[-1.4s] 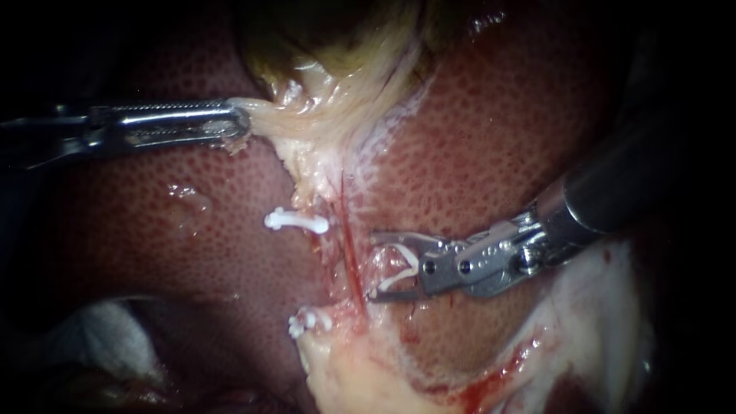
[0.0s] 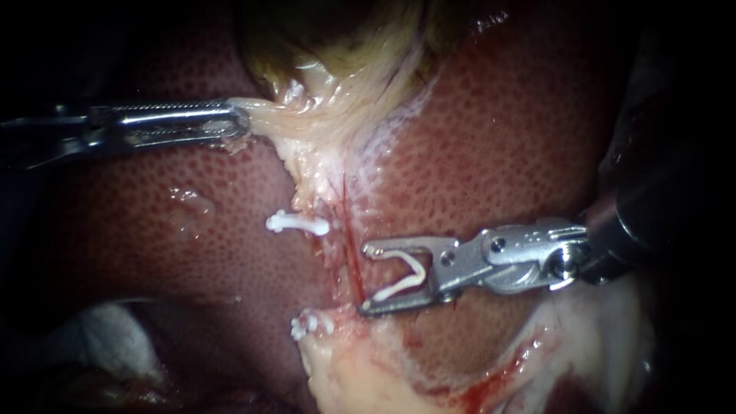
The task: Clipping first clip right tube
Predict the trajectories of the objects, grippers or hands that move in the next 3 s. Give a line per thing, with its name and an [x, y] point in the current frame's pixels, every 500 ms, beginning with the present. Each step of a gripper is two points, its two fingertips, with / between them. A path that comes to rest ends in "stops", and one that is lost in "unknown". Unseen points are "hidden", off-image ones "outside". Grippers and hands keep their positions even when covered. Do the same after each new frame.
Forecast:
white surgical clip: [397, 271] [384, 286] [390, 277] [378, 284] [365, 297] [354, 303] [351, 301]
right gripper: [365, 247]/[361, 309] [357, 273]/[347, 317] [362, 263]/[352, 304] [353, 273]/[343, 310] [339, 285]/[330, 322] [326, 296]/[320, 323] [321, 301]/[317, 314]

